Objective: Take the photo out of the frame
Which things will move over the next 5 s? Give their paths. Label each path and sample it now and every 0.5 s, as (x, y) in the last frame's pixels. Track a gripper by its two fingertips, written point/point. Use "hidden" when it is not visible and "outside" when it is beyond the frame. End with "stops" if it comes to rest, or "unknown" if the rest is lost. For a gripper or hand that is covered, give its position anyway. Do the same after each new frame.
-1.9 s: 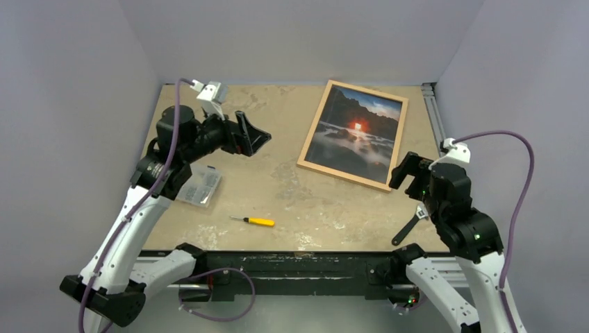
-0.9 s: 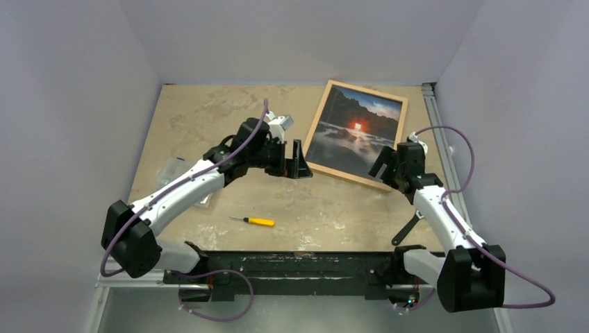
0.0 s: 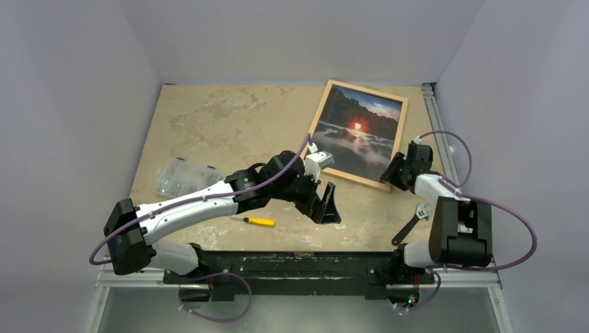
wooden picture frame: (357, 132) (355, 132) (354, 137) (351, 140) (348, 142) (343, 136) (326, 118) (313, 126) (329, 138) (354, 141) (367, 139)
robot's left gripper: (322, 205)/(340, 219) (323, 189)/(341, 208) (341, 176)/(353, 204) (365, 182)/(367, 210) (374, 180)/(374, 191) (362, 178)/(363, 184) (325, 141)/(332, 146) (294, 157)/(300, 157) (302, 184)/(307, 183) (325, 182)/(328, 180) (336, 170)/(340, 168)
robot's right gripper: (381, 176)/(390, 181) (384, 177)/(386, 179) (382, 183)/(385, 185) (379, 188)/(382, 190) (380, 188)/(383, 191) (391, 152)/(407, 160) (412, 147)/(430, 154) (398, 165)/(413, 171) (397, 168)/(411, 173) stops

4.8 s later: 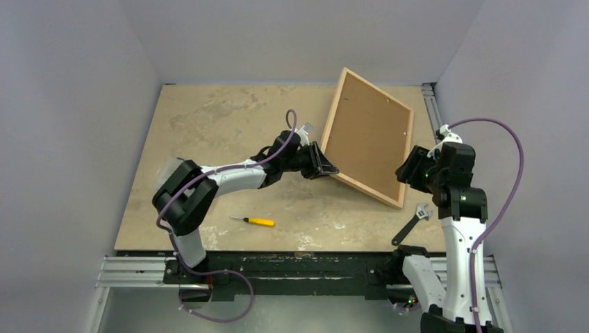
yellow-handled screwdriver: (254, 221) (254, 221) (254, 221) (254, 221) (254, 221) (254, 221) (257, 219) (279, 207) (293, 207) (296, 203) (296, 203)
robot's left gripper: (333, 173)/(337, 171) (329, 171)/(336, 168) (296, 182)/(316, 175) (259, 190)/(283, 185) (236, 221)/(257, 200) (249, 229)/(261, 209) (254, 223)/(255, 221) (286, 201)/(288, 199) (300, 208)/(301, 206) stops
robot's right gripper: (397, 171)/(412, 177) (397, 171)/(412, 177) (396, 172)/(411, 177) (379, 180)/(392, 185) (325, 211)/(336, 211) (325, 224)/(336, 223) (328, 224)/(340, 222) (312, 222)/(323, 219) (296, 213)/(308, 210) (297, 201)/(304, 201) (297, 203)/(305, 203)

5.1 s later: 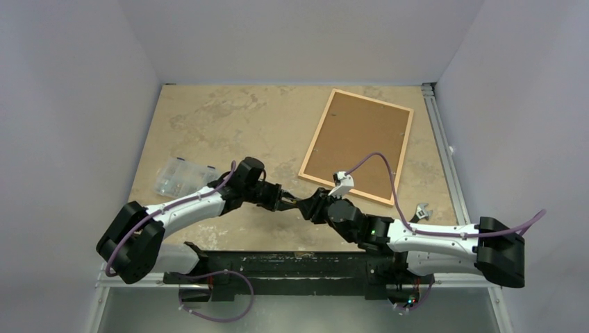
yellow-handled screwdriver: (296, 202) (320, 179) (338, 153) (332, 141) (329, 143) (330, 146) (354, 162) (377, 177) (388, 186) stops
robot's left gripper: (301, 204)/(302, 201) (292, 209)/(300, 192) (289, 177)/(304, 168) (296, 169)/(309, 162) (297, 168)/(309, 162) (299, 171)/(310, 165) (294, 176)/(307, 168) (329, 196)/(345, 182) (340, 199)/(349, 186) (336, 194)/(342, 186) (317, 187)/(321, 183)
robot's right gripper: (297, 203)/(304, 203) (307, 198)/(311, 199) (339, 148)/(342, 149) (330, 138)/(334, 138) (327, 141)/(330, 142) (325, 145)/(328, 145) (351, 159)/(355, 160) (377, 176)/(382, 177) (389, 188)/(393, 189) stops

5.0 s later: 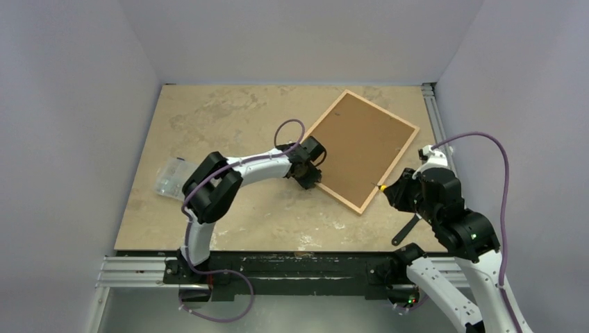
wooden picture frame: (354, 148) (331, 150) (334, 158) stops
yellow-handled screwdriver: (387, 190) (357, 199) (325, 196) (305, 179) (289, 179) (286, 178) hidden hidden hidden (318, 161) (340, 186)
robot's left gripper: (313, 185)/(317, 182) (277, 169)/(281, 168) (275, 174)/(281, 172) (265, 155)/(276, 149) (264, 160)/(271, 156) (267, 160)/(269, 158) (268, 159)/(269, 158) (268, 159)/(269, 158) (267, 159)/(269, 158) (271, 172)/(287, 165) (280, 205)/(294, 201)
robot's right gripper: (386, 190)/(390, 190) (357, 199)/(360, 199) (324, 197)/(327, 197) (303, 179)/(307, 178) (287, 181)/(291, 179) (287, 175)/(291, 174) (285, 177)/(289, 175) (281, 173)/(285, 172) (278, 161)/(281, 159) (317, 161)/(321, 160) (342, 189)/(346, 189)

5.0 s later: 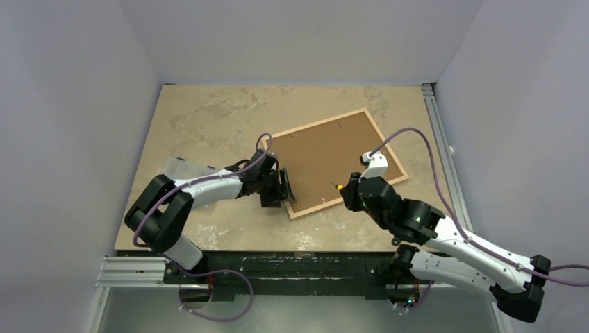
yellow-handled screwdriver: (342, 189) (341, 195) (336, 177) (329, 153) (323, 137) (319, 134) (319, 144) (332, 172) (348, 186) (350, 194) (338, 196)
robot's left gripper: (281, 205)/(295, 200) (284, 199)/(287, 198) (271, 191)/(273, 191) (268, 194)/(276, 192) (269, 197)/(277, 195) (269, 197)/(277, 195) (266, 197)/(278, 193) (271, 221)/(284, 209) (283, 225)/(290, 206) (289, 211)/(293, 200) (278, 194)/(280, 190)
robot's right gripper: (342, 190)/(347, 189) (341, 195)/(345, 195) (333, 185)/(337, 185) (325, 143)/(328, 144) (323, 136)/(327, 137) (318, 133)/(322, 133) (317, 134)/(321, 134) (332, 177)/(336, 177) (350, 188)/(354, 188) (350, 195)/(354, 195) (338, 199)/(341, 198)

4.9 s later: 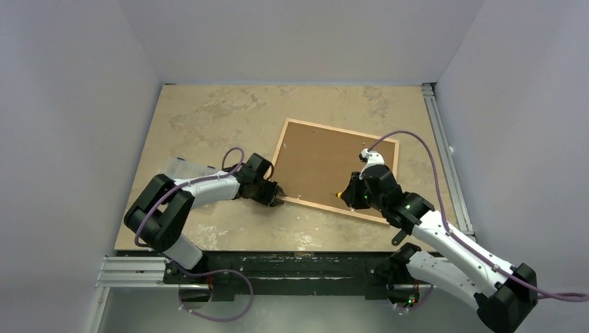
wooden picture frame: (337, 169) (329, 173) stops
yellow-handled screwdriver: (343, 196) (317, 196) hidden hidden hidden (314, 170) (309, 187) (307, 196) (301, 207) (299, 213) (296, 214)
robot's left gripper: (281, 201)/(284, 196) (268, 172)/(272, 169) (263, 166)/(266, 163) (264, 167)/(268, 163) (263, 177)/(274, 166) (296, 178)/(306, 180) (300, 184)/(309, 199) (304, 205)/(306, 211) (297, 219)/(297, 221) (292, 226)/(292, 229) (293, 224)/(293, 227)
robot's right gripper: (343, 196)/(346, 196) (313, 201)/(316, 200) (293, 181)/(297, 180) (288, 171)/(292, 170) (281, 156)/(285, 154) (313, 153)/(317, 153) (310, 180)/(312, 181) (307, 186)/(309, 186) (305, 199)/(311, 193) (306, 214)/(306, 206) (302, 216)/(302, 214)

